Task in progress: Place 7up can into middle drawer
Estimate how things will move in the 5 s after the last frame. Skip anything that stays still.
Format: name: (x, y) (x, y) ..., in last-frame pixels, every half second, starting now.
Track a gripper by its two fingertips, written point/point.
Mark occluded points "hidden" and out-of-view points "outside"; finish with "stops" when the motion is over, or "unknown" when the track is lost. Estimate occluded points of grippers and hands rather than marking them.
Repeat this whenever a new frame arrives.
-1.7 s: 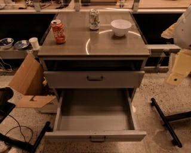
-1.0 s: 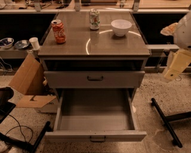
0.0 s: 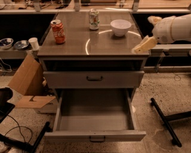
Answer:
robot gripper with yellow fingers: (132, 51)/(148, 19) (130, 51)/(146, 18) (121, 43)/(137, 12) (109, 32)/(126, 4) (101, 23)/(121, 2) (96, 18)/(117, 4) (90, 16)/(111, 7) (85, 17)/(104, 9) (81, 18)/(100, 10) (82, 16)/(95, 10) (85, 16)/(89, 11)

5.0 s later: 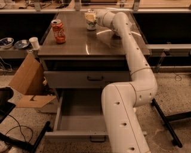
white and green 7up can: (91, 20) (92, 18) (92, 17) (101, 18) (117, 8) hidden hidden (135, 44) (123, 78) (122, 81) (119, 88)
robot gripper with yellow fingers: (85, 16)/(89, 11) (85, 14)/(89, 9) (85, 13)/(89, 8) (93, 13)/(98, 9) (108, 1)/(113, 0) outside outside (127, 40)/(135, 32) (114, 75)/(124, 68) (113, 77)/(123, 71) (111, 85)/(120, 78)

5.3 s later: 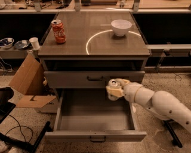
white and green 7up can: (114, 90) (97, 101) (87, 110) (88, 110) (92, 109) (97, 110) (99, 113) stops
robot gripper with yellow fingers: (106, 88)/(114, 80) (91, 100)/(96, 91) (81, 110)/(87, 100) (83, 110)/(88, 100) (87, 111)/(90, 100) (92, 112)/(95, 101) (94, 114)/(97, 104) (94, 114)/(97, 104) (95, 112)/(98, 102) (96, 119)/(101, 99) (96, 121)/(101, 97)

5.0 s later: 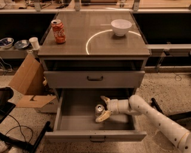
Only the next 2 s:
robot gripper with yellow fingers: (96, 121)/(101, 97) (102, 123)/(103, 97) (110, 123)/(107, 94) (118, 120)/(111, 90) (122, 112)/(113, 82)

